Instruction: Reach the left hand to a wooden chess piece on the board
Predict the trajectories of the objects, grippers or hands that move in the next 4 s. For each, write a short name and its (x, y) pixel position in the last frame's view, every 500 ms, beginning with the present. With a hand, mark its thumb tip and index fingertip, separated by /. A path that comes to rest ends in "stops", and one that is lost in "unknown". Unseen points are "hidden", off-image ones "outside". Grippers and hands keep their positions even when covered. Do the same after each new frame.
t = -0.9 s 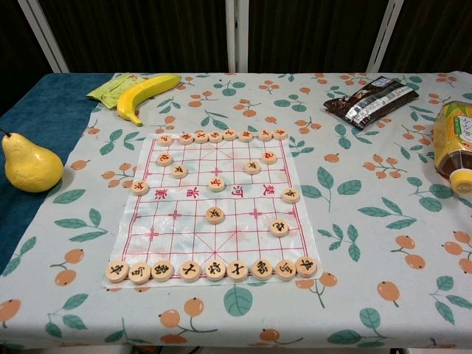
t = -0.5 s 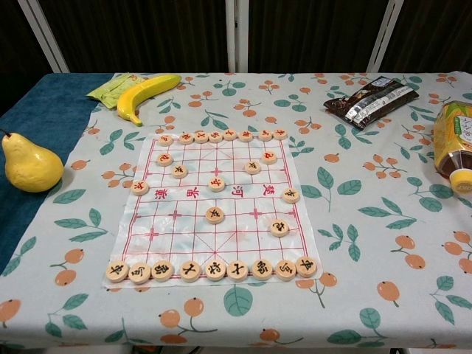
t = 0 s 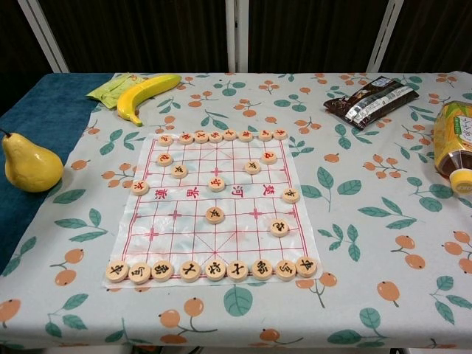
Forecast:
round wooden chess piece with black character: (179, 171) (179, 171) (179, 171) (179, 172) (180, 174) (187, 165) (185, 158) stops
left robot hand: outside (139, 176)/(173, 112) (159, 180)/(181, 139) (172, 183)/(182, 161) (175, 182)/(181, 166) (182, 171)/(187, 157) (181, 164)/(186, 151) (176, 164)/(189, 143) (168, 154)/(191, 103)

